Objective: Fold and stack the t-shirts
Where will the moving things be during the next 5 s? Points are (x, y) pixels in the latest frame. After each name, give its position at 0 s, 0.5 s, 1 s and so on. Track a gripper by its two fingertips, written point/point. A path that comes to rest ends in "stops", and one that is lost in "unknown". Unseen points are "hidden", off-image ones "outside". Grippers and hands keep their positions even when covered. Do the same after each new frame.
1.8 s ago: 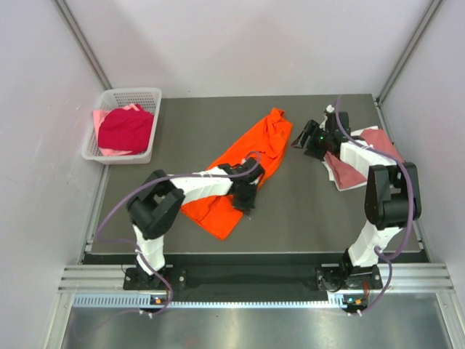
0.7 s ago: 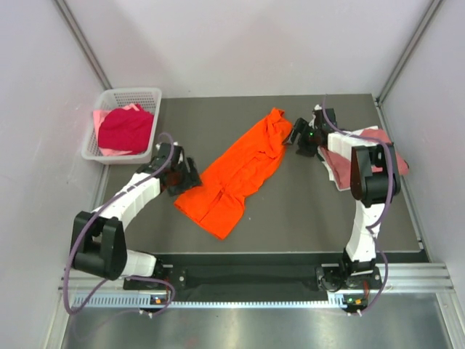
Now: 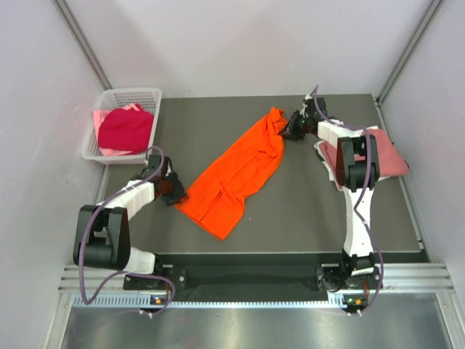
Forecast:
orange t-shirt: (236, 175) (240, 174) (253, 179) (261, 185) (261, 185) (261, 184) (259, 182) (255, 174) (254, 170) stops
robot's left gripper: (180, 201)/(188, 197) (203, 207)/(203, 207) (242, 229)/(242, 229) (241, 226)/(248, 224) (212, 202)/(227, 195) (222, 168)/(233, 161) (239, 144)/(240, 143) (232, 133)/(232, 133) (212, 140)/(225, 129) (194, 198)/(209, 188) (196, 218)/(209, 211)
robot's right gripper: (278, 136)/(280, 137) (275, 131)/(275, 132) (276, 130)/(276, 131) (277, 126)/(278, 127) (275, 122)/(286, 128) (279, 132)/(288, 138) (279, 133)/(285, 136) (278, 125)/(278, 125) (278, 129)/(289, 135) (280, 183)/(292, 187) (278, 228)/(287, 230)

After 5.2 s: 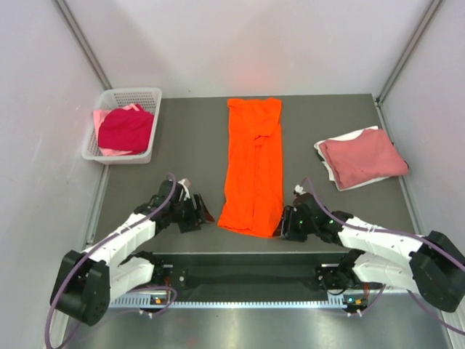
orange t-shirt: (254, 170) (254, 170) (254, 170) (256, 172) (256, 172) (255, 172) (256, 173) (256, 167) (256, 153) (255, 146) (254, 143)
robot's left gripper: (201, 228)/(214, 221) (206, 230)/(219, 223) (210, 224)/(223, 217) (218, 226)/(230, 221) (222, 227)/(225, 226) (225, 231)/(225, 231) (224, 235)/(224, 235) (228, 212)/(228, 212) (230, 169)/(230, 169) (230, 148)/(230, 148) (224, 140)/(237, 127)
robot's right gripper: (274, 235)/(282, 236) (272, 230)/(283, 233) (279, 231)/(279, 231) (284, 234)/(284, 234) (284, 233)/(284, 233) (285, 233)/(285, 233) (287, 233)/(287, 233) (293, 214)/(293, 214) (289, 171)/(289, 171) (283, 148)/(283, 148) (276, 132)/(291, 139)

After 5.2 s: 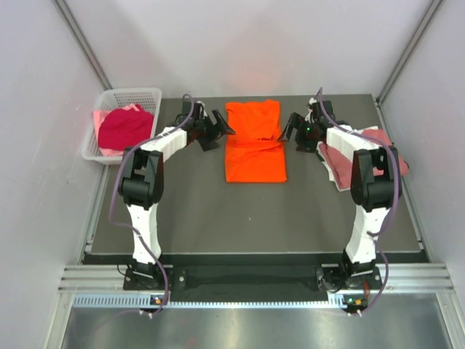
orange t-shirt: (254, 142) (254, 142) (254, 142) (254, 142) (254, 143) (254, 145) (257, 162) (259, 180) (257, 171) (256, 162) (256, 163)
robot's left gripper: (219, 145)/(234, 133) (210, 173)/(225, 164) (213, 182)/(227, 178) (225, 181)/(231, 179) (229, 181)/(229, 181) (226, 181)/(226, 181) (230, 195)/(230, 195) (237, 221)/(237, 221) (234, 180)/(234, 180) (222, 146)/(224, 145) (207, 156)/(224, 145)
robot's right gripper: (279, 140)/(296, 148) (286, 171)/(298, 174) (284, 177)/(295, 178) (281, 178)/(287, 179) (282, 179)/(282, 179) (286, 178)/(286, 178) (293, 193)/(293, 193) (302, 204)/(302, 204) (298, 167)/(298, 167) (279, 128)/(282, 128) (283, 139)/(297, 141)

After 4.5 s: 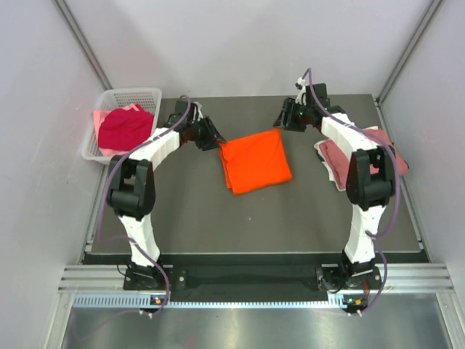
folded dusty pink t-shirt: (362, 157) (362, 157) (362, 157) (362, 157) (359, 157) (354, 156) (349, 156) stops
folded white t-shirt: (357, 158) (357, 158) (357, 158) (357, 158) (355, 157) (350, 157) (345, 156) stops
robot's left gripper: (220, 146)/(225, 142) (207, 157)/(224, 147) (210, 163)/(225, 155) (210, 164)/(225, 157) (210, 165)/(225, 158) (210, 165)/(225, 158) (211, 165)/(225, 159) (213, 168)/(226, 161) (219, 160)/(228, 153) (224, 154)/(229, 151) (227, 153)/(227, 153)
robot's right gripper: (275, 126)/(284, 128) (286, 138)/(299, 140) (311, 148)/(322, 147) (321, 160)/(329, 157) (324, 162)/(330, 160) (320, 161)/(320, 161) (292, 139)/(306, 137) (275, 139)/(291, 140) (270, 144)/(280, 147) (270, 142)/(275, 144) (271, 146)/(271, 146)

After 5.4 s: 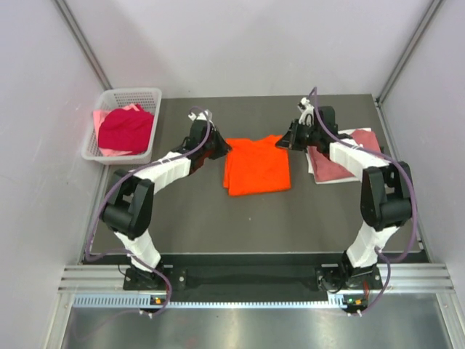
orange t-shirt: (257, 166) (276, 160) (325, 157) (353, 153) (353, 153) (350, 153) (350, 153) (350, 153) (349, 156) stops
robot's left gripper: (230, 148)/(230, 148) (245, 150)/(245, 150) (295, 144)/(295, 144) (324, 146)/(324, 146) (310, 128)/(327, 124) (262, 127)/(283, 122) (204, 159)/(224, 151) (190, 176)/(211, 170) stops
robot's right gripper: (277, 145)/(277, 145) (297, 139)/(297, 139) (363, 133)/(363, 133) (387, 136)/(387, 136) (377, 112)/(393, 127) (357, 113)/(372, 125) (333, 143)/(340, 151) (327, 140)/(329, 144) (322, 159)/(323, 163) (326, 152)/(327, 155) (322, 135)/(323, 138)

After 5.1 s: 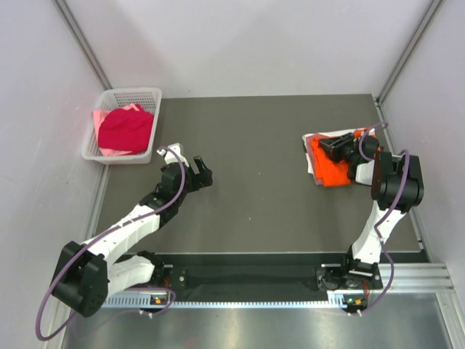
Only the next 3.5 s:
robot's left gripper: (189, 177)/(210, 171) (189, 177)/(210, 172) (189, 177)/(210, 172) (189, 177)/(210, 172) (189, 177)/(210, 172) (188, 177)/(210, 171) (181, 181)/(204, 176) (170, 196)/(192, 191)
robot's right gripper: (320, 140)/(321, 144) (348, 123)/(349, 128) (359, 136)/(359, 142) (368, 135)/(368, 142) (359, 154)/(358, 160) (346, 144)/(352, 148) (313, 175)/(336, 179) (313, 178)/(336, 181)

